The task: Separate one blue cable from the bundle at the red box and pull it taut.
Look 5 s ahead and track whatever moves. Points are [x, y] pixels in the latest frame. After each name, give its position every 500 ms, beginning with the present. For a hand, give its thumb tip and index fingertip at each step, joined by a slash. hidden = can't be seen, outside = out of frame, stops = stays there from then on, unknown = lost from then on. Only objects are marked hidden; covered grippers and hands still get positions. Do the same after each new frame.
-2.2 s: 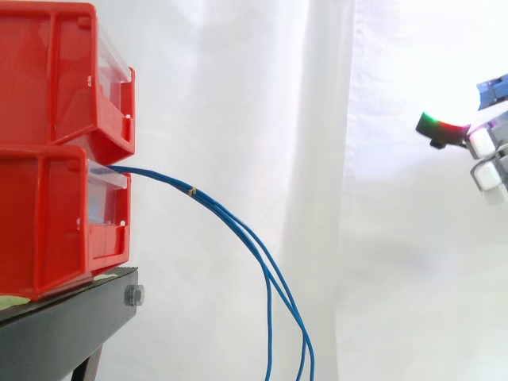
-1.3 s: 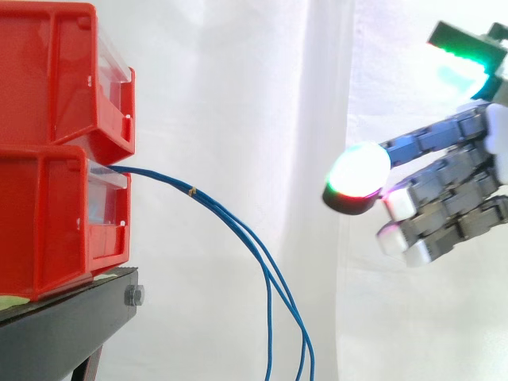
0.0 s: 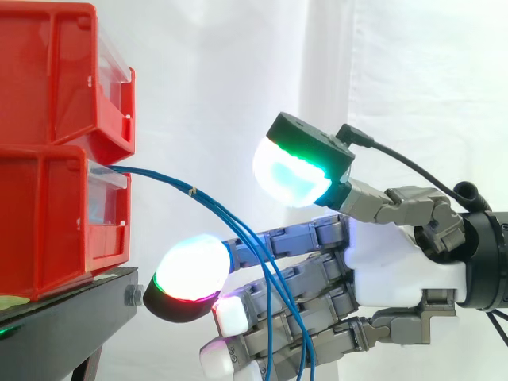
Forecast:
blue cable with tape marker: [245, 227] [245, 227] [245, 227] [245, 227] [245, 226] [253, 223] [267, 220] [259, 216] [252, 212] [259, 208] [275, 204]
plain blue cable: [243, 237] [243, 237] [243, 237] [243, 237] [243, 236] [248, 230] [257, 221] [253, 217] [249, 213] [256, 209] [270, 205]
plain blue cable: [246, 238] [246, 238] [246, 238] [246, 238] [247, 237] [254, 232] [265, 225] [260, 221] [255, 218] [262, 215] [279, 213]
five-fingered robot hand: [276, 187]/[176, 276] [271, 191]/[178, 273] [266, 196]/[180, 270] [251, 188]/[169, 254] [245, 188]/[177, 239] [244, 194]/[188, 227] [242, 193]/[195, 211] [246, 193]/[200, 206] [249, 193]/[204, 201] [248, 185]/[209, 198] [242, 172]/[215, 197]

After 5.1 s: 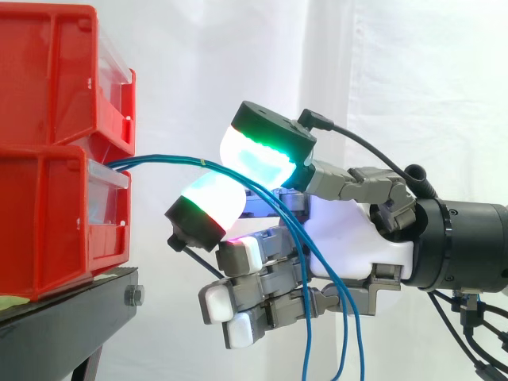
blue cable with tape marker: [278, 203] [278, 203] [267, 206] [269, 207] [271, 208] [270, 208] [265, 208] [283, 207] [276, 211] [275, 211] [281, 207]
plain blue cable: [272, 205] [273, 206] [262, 206] [265, 206] [268, 206] [267, 207] [259, 209] [267, 208] [266, 209] [261, 211] [252, 215]
plain blue cable: [283, 213] [281, 213] [271, 216] [274, 216] [277, 215] [276, 215] [266, 214] [273, 214] [271, 215] [272, 215] [278, 214]
five-fingered robot hand: [241, 170]/[216, 197] [252, 163]/[211, 195] [259, 184]/[214, 195] [257, 182]/[213, 195] [255, 180]/[211, 195] [254, 181]/[210, 195] [258, 191]/[214, 193] [265, 190]/[218, 193] [257, 185]/[219, 195] [256, 183]/[221, 196] [265, 185]/[223, 195]

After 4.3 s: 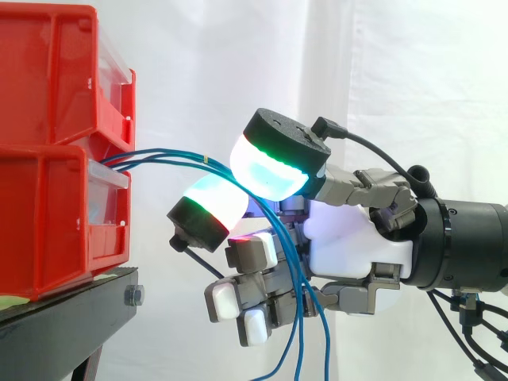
blue cable with tape marker: [272, 213] [278, 209] [284, 205] [274, 207] [274, 208] [281, 209] [277, 207] [271, 205] [264, 202] stops
plain blue cable: [265, 210] [256, 213] [247, 217] [247, 217] [247, 218] [247, 217] [246, 217] stops
plain blue cable: [270, 216] [275, 215] [281, 214] [278, 214] [275, 216] [273, 216] [269, 213] [265, 210] [260, 206] [271, 209] [264, 216]
five-fingered robot hand: [252, 183]/[220, 197] [261, 185]/[222, 195] [270, 187]/[225, 194] [254, 177]/[223, 193] [257, 182]/[223, 193] [266, 191]/[224, 193] [265, 190]/[224, 190] [261, 186]/[223, 187] [257, 182]/[221, 183] [258, 178]/[225, 187] [252, 180]/[218, 191]

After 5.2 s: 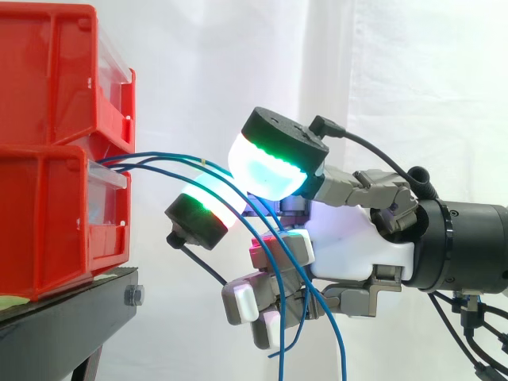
blue cable with tape marker: [262, 202] [262, 202] [269, 200] [272, 200] [276, 199] [274, 205] [276, 205] [278, 206] [275, 206] [272, 207] [268, 208]
five-fingered robot hand: [250, 182]/[217, 192] [257, 192]/[225, 199] [266, 199]/[231, 198] [260, 182]/[228, 196] [273, 206]/[231, 196] [262, 175]/[223, 197] [257, 171]/[224, 198] [254, 169]/[227, 198] [248, 169]/[226, 199] [248, 173]/[224, 200] [256, 167]/[220, 201]

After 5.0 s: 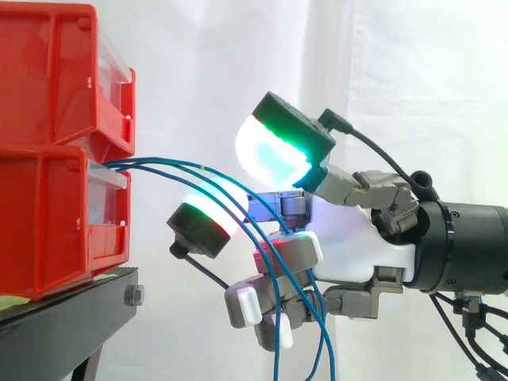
blue cable with tape marker: [268, 208] [265, 208] [272, 200] [288, 203] [302, 232] [308, 243] [308, 237] [308, 236] [314, 240] [324, 221] [328, 192]
plain blue cable: [240, 222] [237, 224] [238, 223] [244, 219] [252, 217] stops
plain blue cable: [256, 225] [254, 225] [271, 215] [291, 213] [291, 229] [312, 247] [303, 237] [298, 234] [302, 239] [315, 225] [336, 202]
five-fingered robot hand: [256, 167]/[220, 201] [253, 178]/[221, 201] [263, 180]/[235, 197] [311, 204]/[283, 221] [353, 248]/[327, 264] [366, 262]/[340, 278] [367, 255]/[341, 273] [367, 253]/[341, 271] [367, 253]/[341, 271] [369, 226]/[341, 244] [374, 193]/[348, 213]

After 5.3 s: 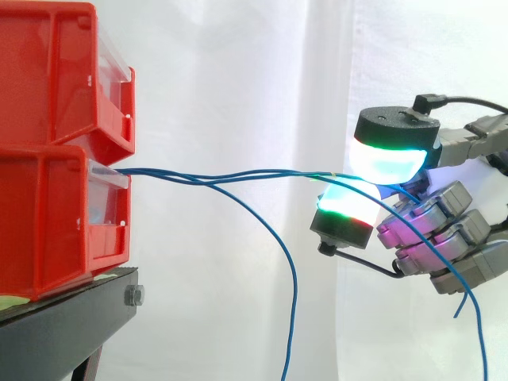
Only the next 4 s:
blue cable with tape marker: [329, 174] [332, 175] [335, 194] [335, 198] [340, 201] stops
plain blue cable: [256, 216] [255, 216] [254, 217] [237, 231] stops
plain blue cable: [349, 187] [354, 190] [343, 206] [256, 245] [246, 246] stops
five-fingered robot hand: [377, 173]/[352, 194] [378, 175]/[354, 198] [384, 199]/[357, 220] [384, 204]/[357, 222] [396, 207]/[367, 227] stops

